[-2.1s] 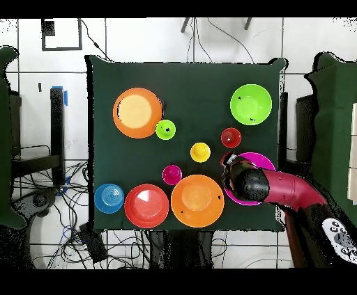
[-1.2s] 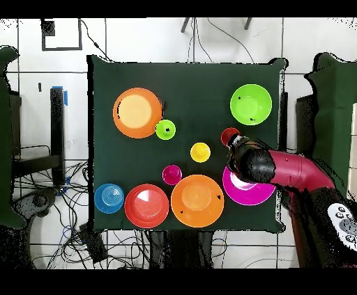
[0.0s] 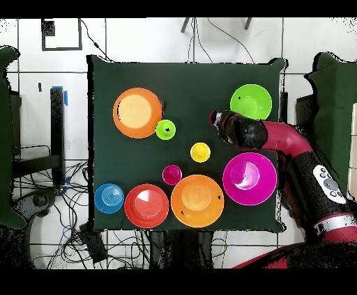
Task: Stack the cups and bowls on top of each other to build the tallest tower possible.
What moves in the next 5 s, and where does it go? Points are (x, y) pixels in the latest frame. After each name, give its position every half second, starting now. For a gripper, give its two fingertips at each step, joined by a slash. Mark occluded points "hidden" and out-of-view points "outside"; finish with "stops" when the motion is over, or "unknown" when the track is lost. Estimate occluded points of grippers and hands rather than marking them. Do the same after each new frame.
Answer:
gripper: (218, 114)/(218, 114) (210, 115)/(210, 115) (209, 115)/(209, 115) (211, 115)/(211, 115) (211, 115)/(211, 115) (213, 114)/(213, 114) (222, 109)/(222, 109) (232, 103)/(234, 103) (230, 99)/(241, 100) (230, 101)/(241, 101) (226, 105)/(237, 105)

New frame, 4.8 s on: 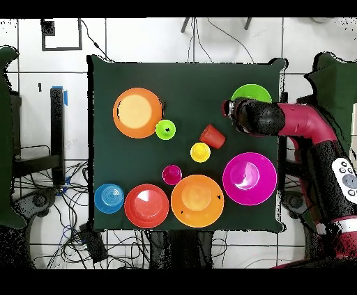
gripper: (227, 104)/(238, 104) (223, 107)/(233, 107) (220, 108)/(230, 108) (219, 105)/(230, 104) (223, 104)/(234, 103) (224, 104)/(235, 103) (225, 103)/(236, 102) (227, 102)/(238, 101) (225, 104)/(235, 103) (227, 107)/(230, 107) (233, 102)/(234, 102)

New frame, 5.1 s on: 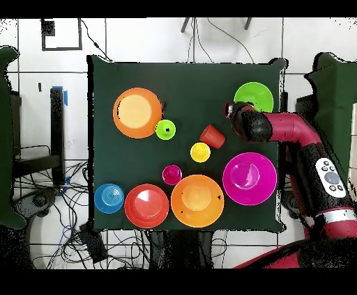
green bowl: (253, 102) (250, 106) (241, 114) (237, 119) (239, 121) (240, 121) (241, 119) (242, 115) (239, 114) stops
gripper: (233, 103)/(234, 103) (232, 113)/(232, 113) (224, 126)/(224, 126) (222, 132)/(222, 132) (223, 134)/(223, 134) (224, 133)/(224, 133) (224, 129)/(224, 129) (226, 113)/(226, 113) (230, 106)/(230, 106) (230, 106)/(230, 106) (224, 108)/(224, 108)

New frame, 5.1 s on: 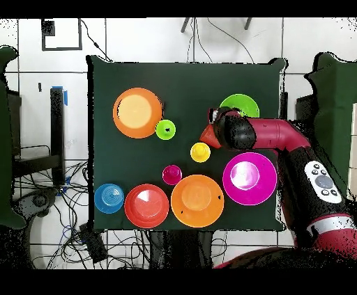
gripper: (221, 108)/(221, 108) (217, 99)/(217, 99) (231, 89)/(231, 89) (241, 84)/(241, 84) (258, 88)/(258, 88) (264, 101)/(264, 101) (263, 109)/(263, 109) (264, 109)/(264, 109) (265, 105)/(265, 105) (269, 95)/(269, 95) (278, 94)/(278, 94)

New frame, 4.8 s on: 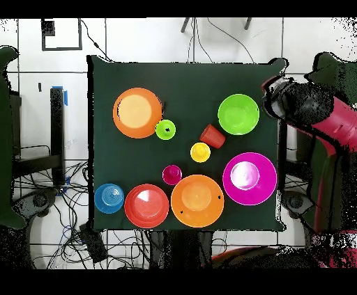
gripper: (275, 91)/(275, 91) (275, 97)/(275, 97) (260, 101)/(260, 101) (242, 101)/(242, 101) (236, 98)/(236, 98) (231, 94)/(240, 100) (230, 94)/(239, 100) (231, 92)/(240, 98) (235, 90)/(244, 96) (234, 88)/(244, 94) (240, 88)/(249, 93)

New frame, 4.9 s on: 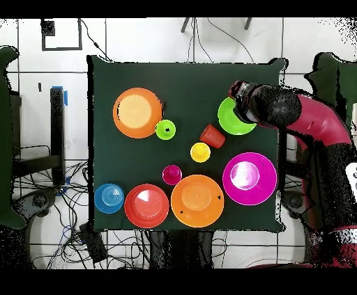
gripper: (238, 88)/(247, 93) (246, 88)/(255, 94) (246, 89)/(256, 95) (243, 92)/(252, 98) (240, 95)/(249, 101) (240, 92)/(249, 98) (239, 92)/(248, 98) (239, 92)/(248, 98) (239, 92)/(248, 98) (242, 93)/(251, 98) (250, 93)/(259, 99)

